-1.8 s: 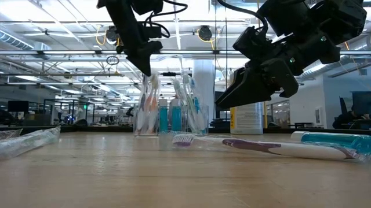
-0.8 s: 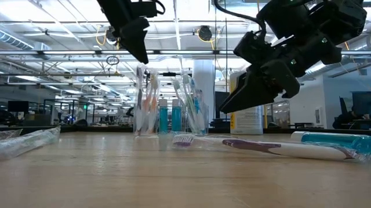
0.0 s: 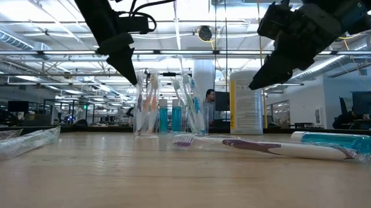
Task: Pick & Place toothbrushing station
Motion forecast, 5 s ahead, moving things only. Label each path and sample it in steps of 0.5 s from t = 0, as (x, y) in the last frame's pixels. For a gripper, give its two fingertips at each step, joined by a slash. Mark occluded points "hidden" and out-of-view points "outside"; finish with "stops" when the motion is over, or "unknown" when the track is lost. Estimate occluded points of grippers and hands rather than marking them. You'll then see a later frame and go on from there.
wrapped purple toothbrush: (264, 147) (264, 147) (264, 147) (264, 147) (264, 147) (264, 147) (264, 147) (264, 147) (264, 147) (252, 146) (249, 146)
wrapped blue toothbrush: hidden hidden hidden hidden hidden hidden hidden hidden (335, 91) (226, 71) (211, 79)
robot's left gripper: (134, 81)/(136, 84) (147, 75)/(149, 77) (148, 76)/(150, 76) (116, 83)/(119, 77) (113, 82)/(117, 77) (115, 81)/(119, 76) (116, 81)/(119, 76) (116, 81)/(119, 76) (120, 79)/(122, 75) (121, 79)/(123, 75) (123, 78)/(125, 75)
robot's right gripper: (255, 79)/(252, 86) (251, 36)/(246, 49) (307, 102)/(305, 108) outside outside outside outside outside (328, 82)/(323, 89) (225, 30)/(224, 36) (209, 41)/(211, 43)

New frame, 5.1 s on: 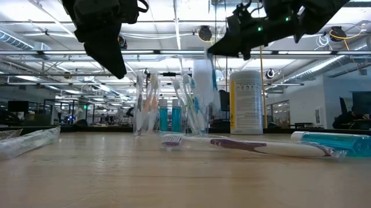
wrapped blue toothbrush: (214, 83) (206, 68) (204, 77) (194, 60) (197, 98) stops
robot's left gripper: (123, 78)/(125, 75) (123, 78)/(125, 75) (123, 78)/(124, 75) (123, 78)/(125, 75) (127, 76)/(128, 72) (118, 79)/(124, 72) (84, 85)/(98, 78) (93, 80)/(105, 73) (115, 79)/(126, 71) (121, 81)/(130, 75) (124, 80)/(132, 75)
robot's right gripper: (209, 48)/(211, 50) (203, 38)/(204, 39) (202, 47)/(202, 47) (198, 30)/(198, 30) (196, 67)/(196, 67) (200, 79)/(201, 81) (213, 100)/(215, 101) (242, 78)/(243, 81) (284, 91)/(278, 98) (292, 104)/(290, 113) (295, 113)/(298, 128)

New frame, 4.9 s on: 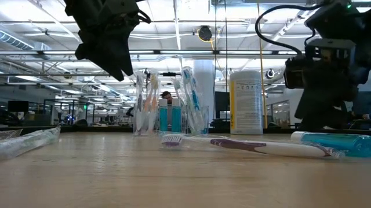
blue mouthwash bottle: (335, 142) (335, 142) (337, 143) (341, 143) (340, 143) (338, 143) (338, 143) (338, 143) (337, 143) (340, 144) (343, 144)
robot's right gripper: (298, 115)/(301, 129) (296, 128)/(301, 144) (304, 141)/(308, 155) (309, 145)/(309, 151) (286, 124)/(285, 132) (276, 71)/(268, 91) (262, 56)/(257, 74) (308, 106)/(309, 116) (302, 126)/(302, 133) (304, 140)/(304, 145) (308, 156)/(306, 157)

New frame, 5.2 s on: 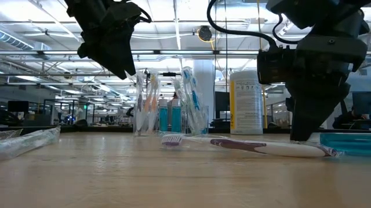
wrapped purple toothbrush: (249, 146) (249, 146) (249, 146) (249, 146) (249, 146) (249, 146) (249, 146) (249, 146) (217, 144) stops
blue mouthwash bottle: (345, 144) (350, 147) (351, 147) (351, 147) (351, 147) (352, 147) (356, 147) (361, 147) (263, 105) (233, 96) (221, 86)
robot's left gripper: (126, 79)/(134, 75) (126, 79)/(134, 75) (126, 79)/(133, 75) (125, 79)/(134, 75) (128, 79)/(138, 73) (131, 78)/(141, 73) (131, 78)/(140, 73) (132, 78)/(140, 73) (151, 65)/(160, 58) (192, 55)/(199, 41) (215, 77)/(222, 64)
robot's right gripper: (307, 156)/(306, 157) (279, 124)/(278, 126) (298, 118)/(291, 122) (329, 127)/(312, 128) (351, 114)/(314, 116) outside/(327, 134) outside/(336, 148) (369, 154)/(344, 150) (273, 106)/(264, 98) (239, 93)/(233, 85) (232, 83)/(227, 75)

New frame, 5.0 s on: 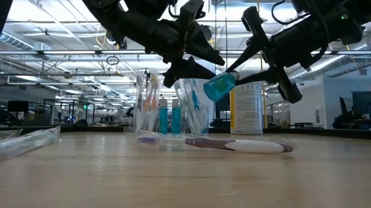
blue mouthwash bottle: (221, 86) (210, 71) (209, 84) (208, 88) (205, 91) (185, 74) (169, 76) (170, 84) (170, 91) (169, 98) (168, 107)
robot's left gripper: (215, 77)/(222, 64) (217, 77)/(224, 63) (214, 82)/(221, 70) (212, 83)/(216, 78) (211, 84)/(214, 78) (191, 68)/(195, 64) (170, 67)/(176, 65) (170, 74)/(175, 73) (171, 85)/(176, 83) (172, 88)/(177, 88) (173, 89)/(179, 89)
robot's right gripper: (232, 83)/(227, 75) (221, 72)/(217, 64) (219, 81)/(216, 72) (218, 84)/(214, 76) (221, 85)/(216, 71) (236, 86)/(232, 73) (230, 76)/(230, 65) (230, 76)/(230, 64) (227, 76)/(227, 64) stops

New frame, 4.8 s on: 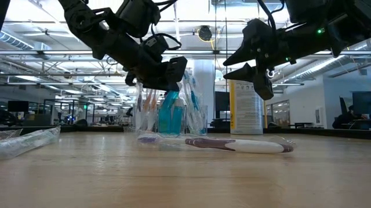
blue mouthwash bottle: (169, 102) (166, 114) (168, 116) stops
wrapped green toothbrush: (26, 143) (26, 143) (26, 143) (26, 143) (26, 143) (33, 141) (60, 128) (119, 64) (147, 75) (155, 95) (149, 104)
robot's left gripper: (173, 89)/(178, 88) (171, 89)/(181, 88) (171, 77)/(182, 76) (138, 78)/(146, 67) (37, 119)/(54, 115) (29, 147)/(45, 147) (88, 131)/(89, 131) (135, 49)/(136, 48) (152, 53)/(153, 53) (162, 77)/(166, 77) (145, 95)/(150, 95)
robot's right gripper: (225, 76)/(225, 64) (225, 76)/(225, 64) (225, 76)/(225, 65) (225, 77)/(225, 66) (226, 77)/(225, 66) (226, 77)/(225, 66) (224, 78)/(224, 67) (224, 78)/(224, 68) (224, 78)/(224, 68) (221, 78)/(221, 68) (213, 43)/(210, 46)

